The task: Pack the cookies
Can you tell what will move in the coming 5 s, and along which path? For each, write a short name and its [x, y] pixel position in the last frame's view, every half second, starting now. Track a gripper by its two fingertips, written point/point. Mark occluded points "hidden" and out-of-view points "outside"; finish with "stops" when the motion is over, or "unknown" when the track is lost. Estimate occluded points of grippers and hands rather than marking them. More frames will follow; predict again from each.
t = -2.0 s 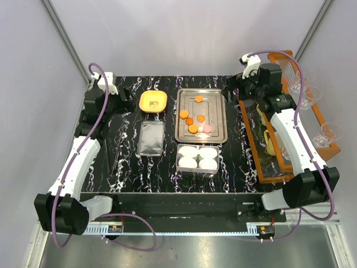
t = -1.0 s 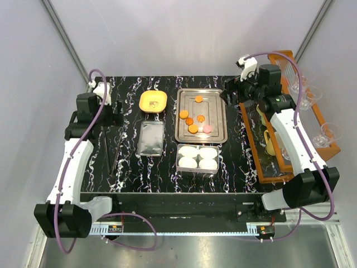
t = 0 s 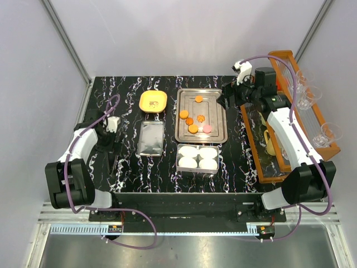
black metal tongs: [112, 150] [112, 150] [112, 150] [112, 150] [110, 149] [109, 135] [107, 121] [131, 106] [156, 107] [166, 110] [174, 114]
robot's left gripper: [104, 152]/[121, 155] [102, 155]/[119, 158] [104, 155]/[119, 156] [105, 156]/[117, 157] [107, 156]/[115, 157] [107, 138]/[114, 139] [105, 123]/[112, 124] [124, 110]/[129, 112] [151, 108]/[156, 111] [164, 114]/[168, 117] [174, 116]/[178, 120]

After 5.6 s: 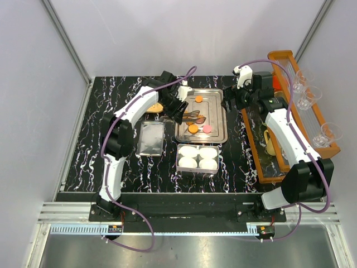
black metal tongs: [183, 118] [184, 118] [184, 119] [184, 120] [183, 120] [183, 117] [183, 116] [180, 127] [185, 141] stops
orange flower-shaped cookie: [201, 118] [201, 118] [201, 118] [201, 118] [200, 117] [199, 116] [200, 115] [202, 128] [207, 146] stops
robot's left gripper: [177, 120]/[181, 124] [176, 121]/[181, 125] [177, 121]/[181, 125] [178, 122]/[182, 125] [178, 122]/[181, 125] [178, 119]/[181, 122] [177, 115]/[179, 118] [175, 126]/[177, 130] [180, 140]/[181, 144] stops

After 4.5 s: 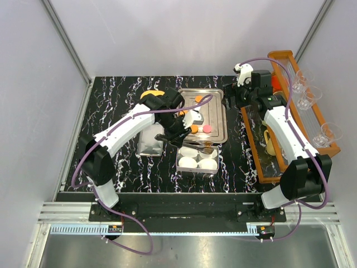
black metal tongs: [186, 143] [186, 143] [186, 143] [186, 143] [186, 143] [187, 143] [187, 143] [187, 140] [188, 123] stops
robot's left gripper: [180, 143]/[181, 147] [180, 143]/[181, 147] [181, 143]/[182, 147] [182, 143]/[183, 147] [182, 143]/[183, 147] [182, 142]/[183, 148] [181, 143]/[182, 149] [182, 141]/[183, 147] [181, 121]/[184, 127] stops

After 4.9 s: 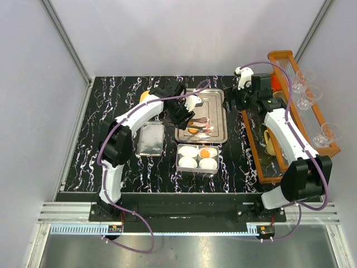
black metal tongs: [188, 124] [188, 124] [187, 125] [186, 127] [187, 127] [187, 123] [187, 119] [184, 135] [185, 148] [186, 151] [187, 151]
pink round cookie: [207, 129] [207, 129] [207, 129] [207, 128] [207, 127] [207, 124] [206, 120] [206, 139] [207, 156] [207, 159] [207, 161]
robot's left gripper: [182, 123]/[185, 129] [181, 124]/[185, 130] [181, 124]/[185, 131] [180, 127]/[183, 133] [180, 128]/[182, 132] [180, 128]/[182, 132] [180, 120]/[183, 124] [178, 134]/[179, 139] [180, 149]/[180, 153] stops

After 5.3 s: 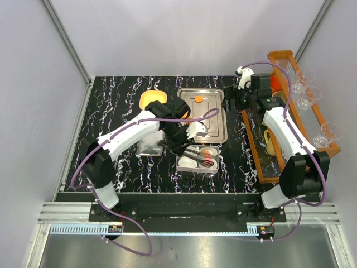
black metal tongs: [187, 152] [188, 152] [188, 152] [189, 149] [181, 128] [176, 123] [174, 125] [172, 127] stops
robot's left gripper: [181, 151]/[182, 156] [182, 151]/[183, 157] [182, 150]/[183, 157] [184, 148]/[185, 154] [177, 125]/[179, 130] [169, 121]/[173, 126] [167, 127]/[170, 131] stops

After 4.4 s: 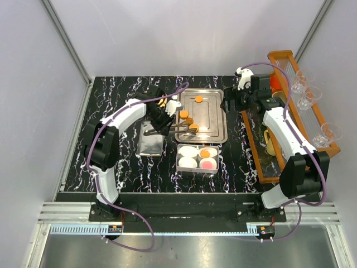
black metal tongs: [171, 130] [172, 129] [173, 129] [172, 128] [172, 127] [172, 128] [168, 149] [167, 155] stops
orange round cookie: [194, 128] [194, 128] [194, 128] [193, 129] [192, 129] [194, 130] [191, 153] [189, 160] stops
robot's left gripper: [164, 131]/[167, 135] [165, 128]/[169, 133] [166, 129]/[169, 134] [166, 130]/[169, 134] [166, 128]/[169, 131] [167, 128]/[169, 132] [162, 149]/[163, 153] [159, 154]/[161, 159] stops

